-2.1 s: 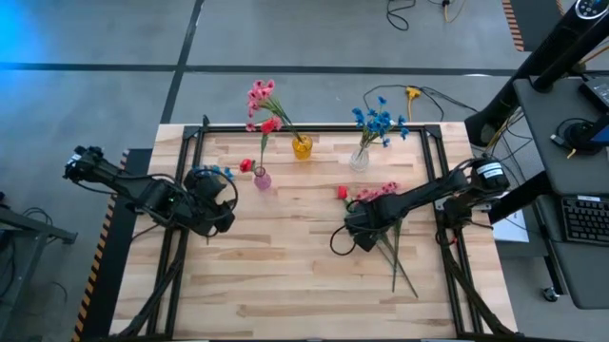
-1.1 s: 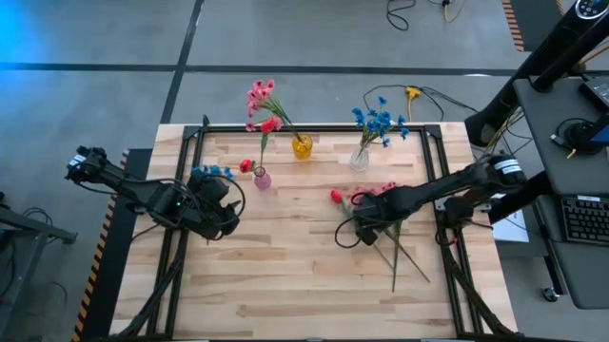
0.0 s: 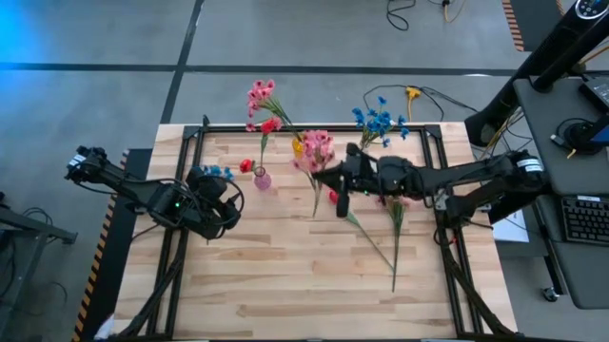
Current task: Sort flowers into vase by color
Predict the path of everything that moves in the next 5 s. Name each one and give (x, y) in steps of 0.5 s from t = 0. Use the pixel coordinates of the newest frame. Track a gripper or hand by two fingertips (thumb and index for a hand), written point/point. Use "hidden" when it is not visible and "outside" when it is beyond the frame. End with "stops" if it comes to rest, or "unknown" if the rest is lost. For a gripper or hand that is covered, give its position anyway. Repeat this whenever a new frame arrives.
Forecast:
pink flower bunch: (314, 163) (321, 103) (300, 93) (301, 93) (301, 96) (303, 101) (305, 105) (307, 107) (307, 111) (305, 118) (303, 125)
hand on the right: outside (84, 221)/(88, 231) (123, 106)/(125, 121) (128, 108)/(128, 123) (132, 107)/(131, 122) (105, 149)/(108, 161) (40, 263)/(46, 273) outside outside outside outside
hand on the left: outside outside outside (82, 30)/(89, 26) outside outside (15, 229)/(22, 223) outside outside outside outside
robot's right gripper: (314, 174)/(314, 173) (313, 116)/(313, 115) (296, 102)/(296, 102) (297, 102)/(298, 101) (298, 106)/(299, 106) (301, 112)/(301, 111) (302, 114)/(302, 114) (304, 117)/(305, 115) (302, 119)/(307, 113) (303, 121)/(310, 112) (305, 131)/(312, 120)

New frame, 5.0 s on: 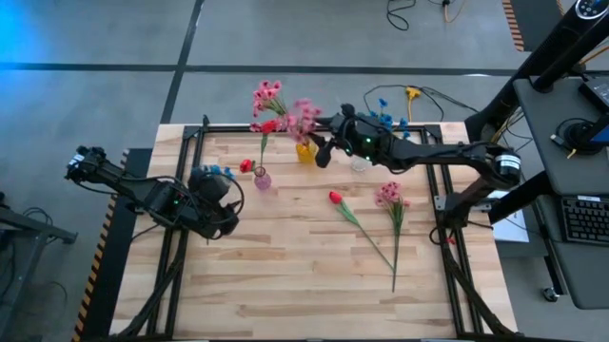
pink flower bunch: (303, 125) (300, 134) (298, 139) stops
blue flower bunch: (209, 192) (209, 192) (209, 192) (209, 192) (209, 192) (209, 192) (210, 192) (211, 191) (215, 193) (222, 198) (231, 217)
robot's left gripper: (231, 187)/(240, 200) (222, 207)/(232, 218) (204, 214)/(218, 221) (204, 210)/(218, 215) (204, 207)/(217, 210) (201, 208)/(213, 211) (204, 207)/(214, 209) (208, 208)/(209, 208) (208, 211)/(208, 211) (216, 212)/(216, 212) (216, 233)/(216, 233)
robot's right gripper: (305, 131)/(312, 120) (319, 140)/(325, 128) (324, 151)/(329, 138) (323, 154)/(328, 141) (324, 153)/(329, 140) (324, 155)/(328, 142) (323, 163)/(326, 150) (323, 167)/(326, 153) (323, 168)/(326, 154) (323, 168)/(326, 154) (325, 174)/(327, 160)

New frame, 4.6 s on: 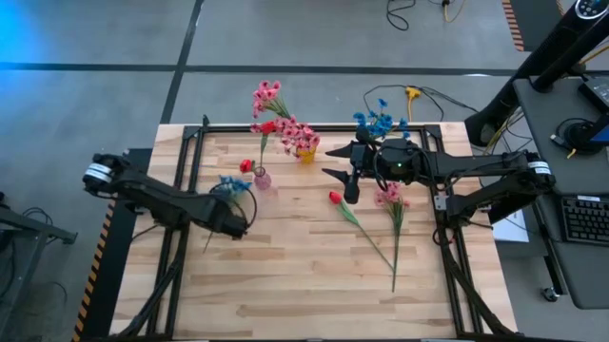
blue flower bunch: (226, 201) (232, 220) (270, 242) (286, 255) (302, 268) (305, 259) (302, 244) (303, 238) (304, 233) stops
robot's left gripper: (217, 217)/(217, 217) (215, 238)/(215, 238) (246, 250)/(246, 250) (274, 262)/(274, 262) (293, 262)/(293, 262) (282, 244)/(282, 244) (284, 239)/(284, 239) (283, 233)/(283, 233) (284, 231)/(284, 231) stops
robot's right gripper: (323, 168)/(326, 154) (327, 175)/(330, 160) (338, 198)/(337, 183) (348, 210)/(347, 195) (356, 216)/(356, 202) (340, 228)/(339, 213) (319, 235)/(319, 220) (306, 240)/(305, 220) (289, 245)/(289, 222) (289, 241)/(289, 224) (289, 235)/(289, 228)

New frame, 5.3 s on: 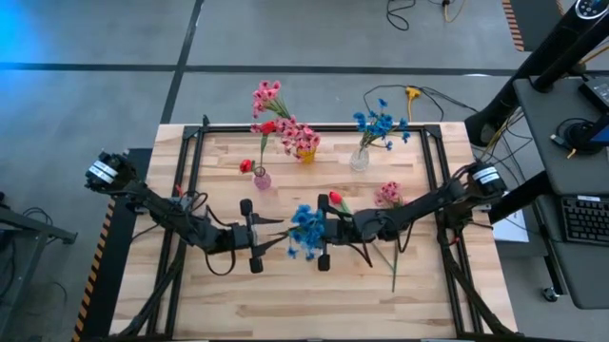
blue flower bunch: (304, 232) (336, 181) (368, 129) stops
robot's left gripper: (283, 223)/(286, 236) (277, 215)/(281, 234) (282, 204)/(283, 221) (275, 180)/(280, 195) stops
robot's right gripper: (290, 233)/(290, 230) (333, 179)/(334, 178) (360, 140)/(361, 139) (367, 134)/(368, 133) stops

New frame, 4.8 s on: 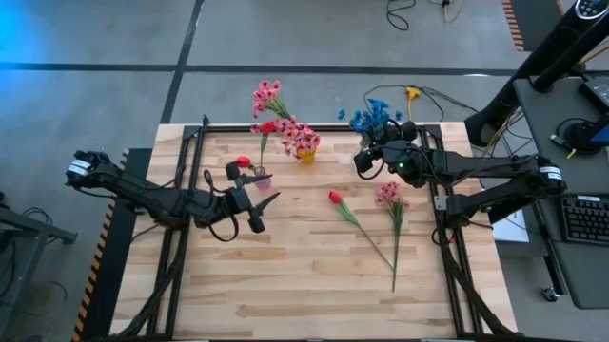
robot's right gripper: (367, 131)/(368, 130) (367, 131)/(368, 130) (367, 131)/(368, 130) (367, 132)/(368, 131) (363, 135)/(373, 129) (366, 139)/(378, 131) (366, 138)/(380, 130) (371, 138)/(382, 132) (368, 139)/(374, 135) stops

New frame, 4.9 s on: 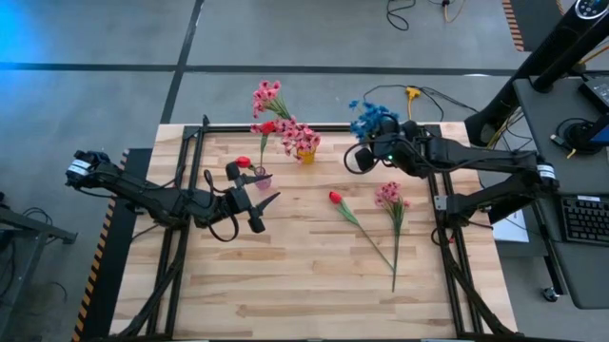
blue flower bunch: (373, 126) (370, 126) (369, 124) (368, 124) (368, 123) (368, 123) (365, 124) (364, 126) (366, 123) (364, 123) (360, 126)

